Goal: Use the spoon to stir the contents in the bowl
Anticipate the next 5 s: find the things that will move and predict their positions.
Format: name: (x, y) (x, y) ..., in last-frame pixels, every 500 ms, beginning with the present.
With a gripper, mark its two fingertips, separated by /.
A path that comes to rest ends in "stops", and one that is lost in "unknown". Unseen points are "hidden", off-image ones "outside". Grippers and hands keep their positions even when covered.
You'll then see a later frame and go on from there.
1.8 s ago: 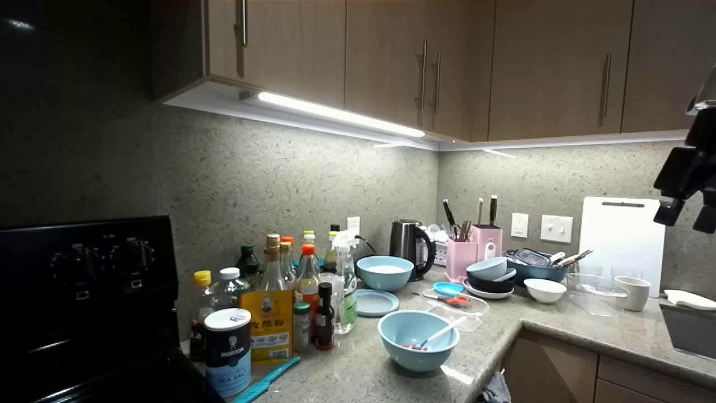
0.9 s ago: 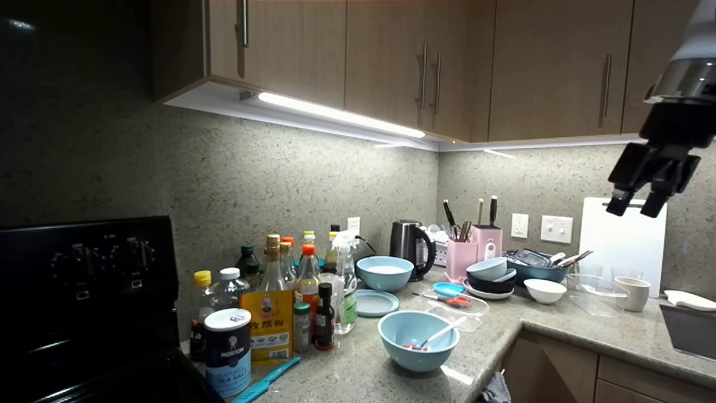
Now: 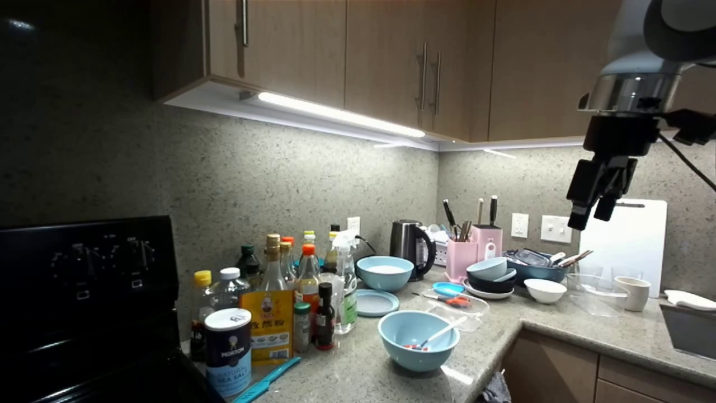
gripper: (601, 221)/(577, 229) (556, 232)/(546, 244) (527, 240)/(521, 255) (517, 248)/(507, 263) (492, 263)/(483, 281) (484, 264)/(475, 281) (493, 290)/(489, 306) (486, 305)/(491, 319) (481, 305)/(490, 318) (474, 302)/(492, 307) (469, 303)/(486, 308)

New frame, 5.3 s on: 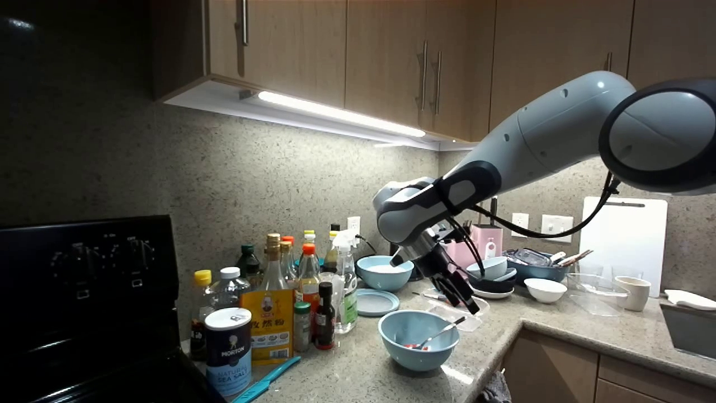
gripper: (458, 305)/(475, 312) (456, 305)/(470, 313) (460, 319)/(476, 326) (468, 328)/(479, 332) (472, 330)/(475, 331) (457, 320)/(459, 321) (445, 295)/(447, 297) (448, 291)/(449, 294) (438, 296)/(440, 299) (432, 300)/(438, 313) (446, 312)/(450, 328)

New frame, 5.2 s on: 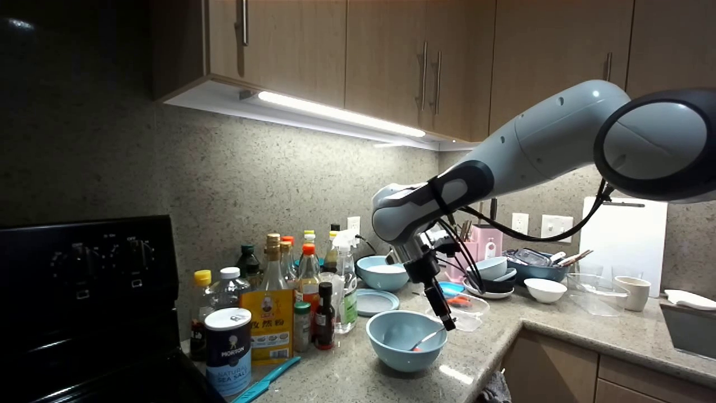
metal spoon: (423, 340) (422, 341) (420, 338) (415, 330) (410, 324) (408, 320) (409, 320) (411, 319) (416, 318) (425, 315) (434, 312)
gripper: (449, 315)/(452, 329) (452, 325)/(453, 333) (453, 328)/(453, 330) (447, 316)/(447, 317) (437, 303)/(437, 303) (439, 302)/(439, 302) (446, 300)/(447, 301) (443, 292)/(443, 293) (442, 308)/(443, 308) (454, 301)/(455, 302) (460, 289)/(460, 290)

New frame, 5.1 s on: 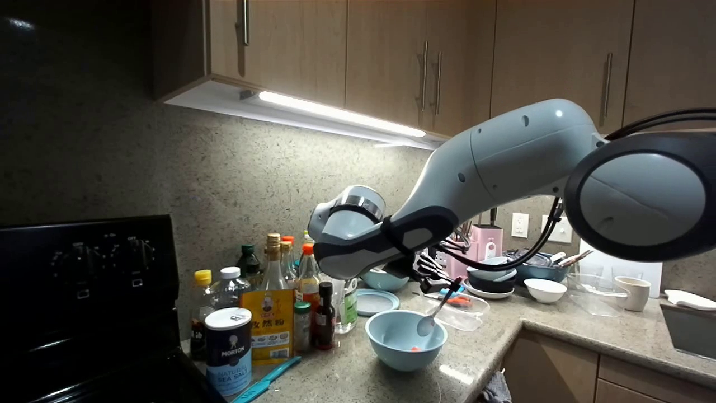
light blue bowl with red food: (406, 340) (407, 340) (407, 340) (407, 340) (407, 340) (407, 340) (391, 341) (388, 341) (388, 341) (394, 341) (401, 343)
metal spoon: (436, 311) (420, 318) (404, 324) (393, 315) (406, 306) (418, 314) (395, 328) (391, 328) (402, 319) (421, 323) (428, 336)
gripper: (458, 286)/(458, 287) (439, 284)/(439, 285) (412, 288)/(412, 288) (408, 277)/(408, 278) (423, 278)/(424, 278) (443, 287)/(443, 287) (419, 308)/(419, 309) (417, 307)/(418, 307) (422, 295)/(422, 296) (450, 297)/(450, 298) (455, 314)/(455, 314)

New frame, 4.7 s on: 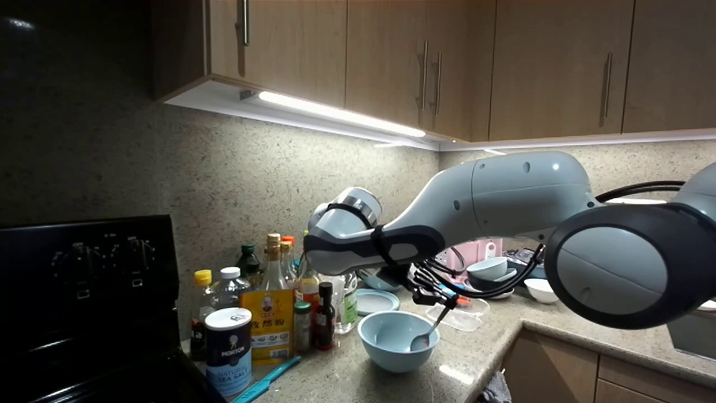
metal spoon: (431, 329) (426, 339) (412, 338) (397, 315) (403, 299) (419, 312) (424, 335) (415, 340) (406, 335) (413, 320) (420, 315)
gripper: (455, 304)/(455, 305) (451, 314)/(451, 315) (433, 312)/(433, 312) (421, 292)/(422, 292) (430, 276)/(430, 277) (447, 287)/(447, 288) (449, 312)/(449, 312) (436, 315)/(436, 316) (427, 304)/(427, 305) (437, 284)/(438, 285) (448, 285)/(448, 286)

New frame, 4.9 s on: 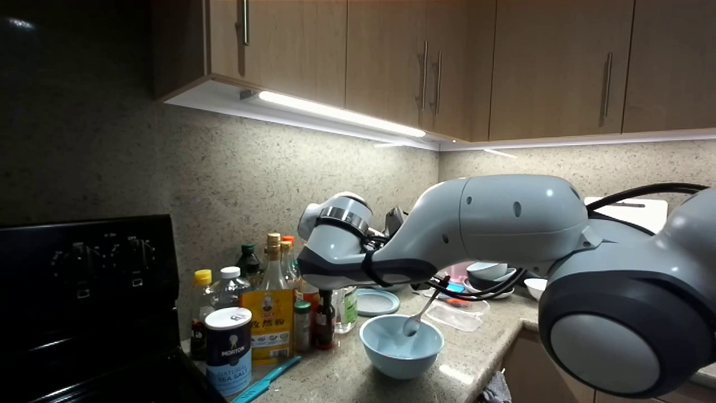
metal spoon: (420, 313) (425, 324) (425, 337) (410, 339) (402, 325) (416, 318) (429, 326) (422, 340) (410, 336) (413, 324) (425, 316)
gripper: (447, 285)/(447, 285) (452, 290)/(453, 291) (452, 308)/(452, 309) (429, 310)/(430, 311) (420, 291)/(420, 292) (438, 280)/(439, 281) (457, 296)/(457, 296) (447, 312)/(447, 312) (425, 301)/(425, 301) (431, 285)/(432, 286) (455, 285)/(455, 286)

